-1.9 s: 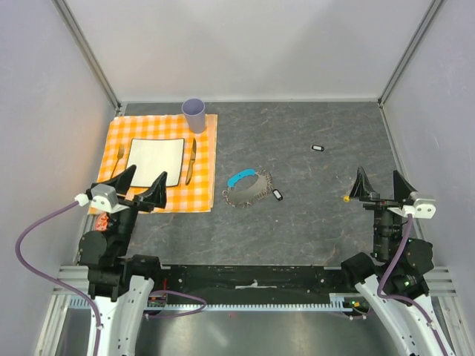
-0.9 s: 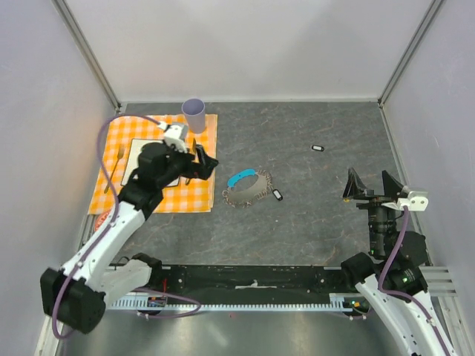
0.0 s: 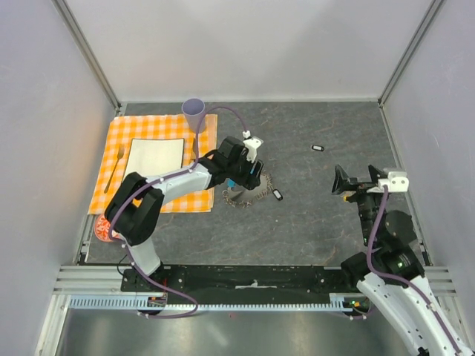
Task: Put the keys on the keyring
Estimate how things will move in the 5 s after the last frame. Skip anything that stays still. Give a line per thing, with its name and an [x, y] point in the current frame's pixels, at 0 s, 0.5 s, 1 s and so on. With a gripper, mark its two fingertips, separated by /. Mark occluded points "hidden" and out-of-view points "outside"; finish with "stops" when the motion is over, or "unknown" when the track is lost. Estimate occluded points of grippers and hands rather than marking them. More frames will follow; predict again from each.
robot's left gripper: [246, 176]/[259, 184] [256, 183]/[261, 189] [260, 190]/[263, 194] [263, 194]/[265, 197] [261, 195]/[263, 197] [260, 187]/[263, 189] [258, 188]/[261, 190] [256, 185]/[263, 191] [247, 183]/[253, 187] [228, 185]/[235, 188] [225, 181]/[232, 184]
robot's right gripper: [337, 165]/[368, 164] [325, 168]/[355, 164] [329, 167]/[358, 164] [331, 166]/[362, 163] [332, 167]/[362, 163] [306, 171]/[332, 164] [285, 186]/[306, 177] [285, 186]/[306, 177] [280, 191]/[300, 182] [270, 190]/[280, 188] [263, 189]/[265, 189]

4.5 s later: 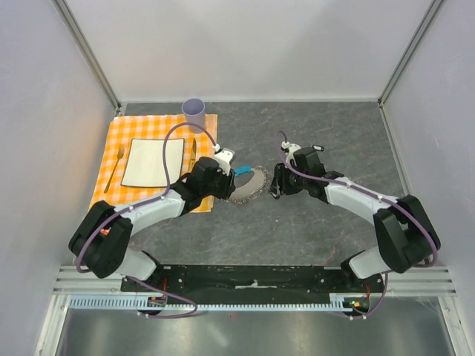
key with black tag: [275, 193] [275, 193] [273, 193] [270, 191] [269, 191] [267, 189] [265, 188] [269, 197] [271, 199] stops
robot's right gripper: [270, 190]/[279, 188] [263, 189]/[265, 189] [261, 191]/[262, 190] [257, 186]/[259, 185] [257, 187]/[259, 187] [260, 184]/[260, 184] [258, 181]/[258, 181] [267, 200]/[267, 200] [268, 200]/[270, 200] [270, 198]/[271, 197] [268, 196]/[268, 196]

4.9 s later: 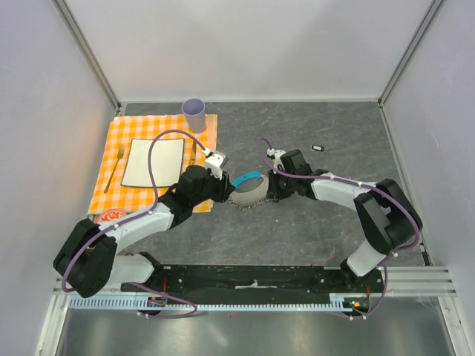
metal keyring holder with blue handle: [249, 191] [250, 190] [252, 189] [261, 195] [260, 206] [261, 202] [260, 203] [258, 205] [256, 204] [255, 203] [259, 202]
robot's left gripper: [227, 184]/[234, 187] [228, 185]/[235, 188] [229, 185]/[236, 188] [244, 173]/[250, 180] [254, 178]/[256, 188] [257, 186]/[258, 195] [260, 187]/[260, 194] [261, 192]/[261, 192] [259, 192]/[259, 192] [257, 188]/[257, 188] [257, 188]/[257, 188]
robot's right gripper: [268, 196]/[268, 196] [267, 197]/[269, 197] [268, 195]/[268, 195] [265, 180]/[265, 180] [263, 189]/[263, 189] [262, 190]/[262, 190] [262, 190]/[262, 190] [262, 189]/[262, 189] [261, 188]/[264, 183] [264, 184]/[267, 180] [261, 182]/[263, 180]

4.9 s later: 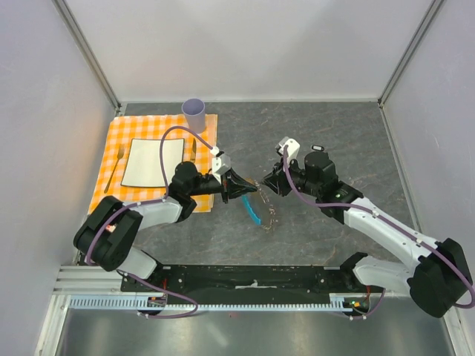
metal keyring holder with blue handle: [260, 204] [256, 191] [257, 196] [256, 195] [256, 194] [256, 193] [258, 194] [262, 197] stops
robot's right gripper: [262, 181]/[264, 179] [267, 179]/[270, 176] [265, 182]/[267, 179] [261, 182]/[263, 179] [258, 184]/[260, 181] [258, 184]/[258, 184] [261, 189]/[261, 189] [263, 193]/[263, 193] stops

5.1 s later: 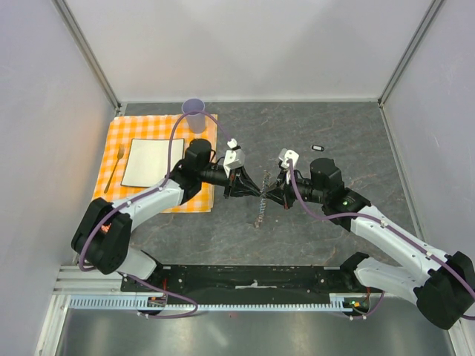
metal keyring holder with blue handle: [263, 199] [258, 204] [257, 200] [256, 196] [257, 194] [256, 193] [258, 195] [259, 194] [257, 194] [258, 187] [258, 195]
robot's left gripper: [261, 193]/[260, 194] [256, 194]/[256, 194] [259, 186]/[259, 186] [259, 183]/[259, 183] [258, 182]/[258, 182] [258, 182]/[258, 182] [258, 184]/[258, 184] [257, 184]/[257, 184] [255, 178]/[256, 186] stops
robot's right gripper: [262, 194]/[262, 194] [262, 193]/[263, 191] [258, 200]/[259, 197] [266, 183]/[268, 180] [264, 182]/[266, 180] [261, 185]/[263, 183] [259, 184]/[259, 182] [259, 184]/[259, 184] [263, 181]/[263, 181] [263, 177]/[263, 177] [266, 186]/[266, 186]

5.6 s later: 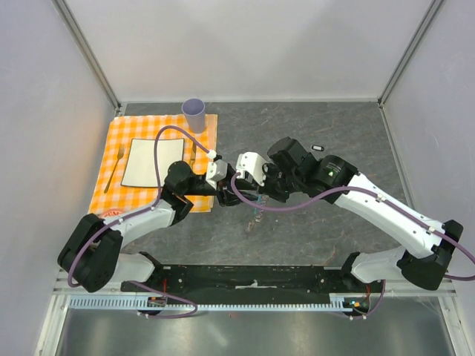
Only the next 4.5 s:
metal keyring holder with blue handle: [259, 205] [261, 210] [259, 200] [256, 203] [253, 202] [254, 197] [256, 200] [263, 202] [260, 207] [260, 207]
robot's left gripper: [258, 189]/[258, 197] [261, 194]/[261, 194] [256, 192]/[256, 192] [255, 191]/[255, 191] [255, 190]/[255, 190] [255, 189]/[255, 189] [255, 190]/[255, 190] [255, 178]/[256, 188] [258, 186]/[258, 193] [262, 193]/[261, 195]
robot's right gripper: [264, 191]/[264, 191] [263, 192]/[263, 192] [275, 185]/[276, 182] [265, 187]/[266, 184] [259, 190]/[260, 188] [258, 190]/[258, 189] [258, 190]/[258, 190] [263, 188]/[263, 188] [264, 194]/[264, 194] [264, 194]/[264, 194]

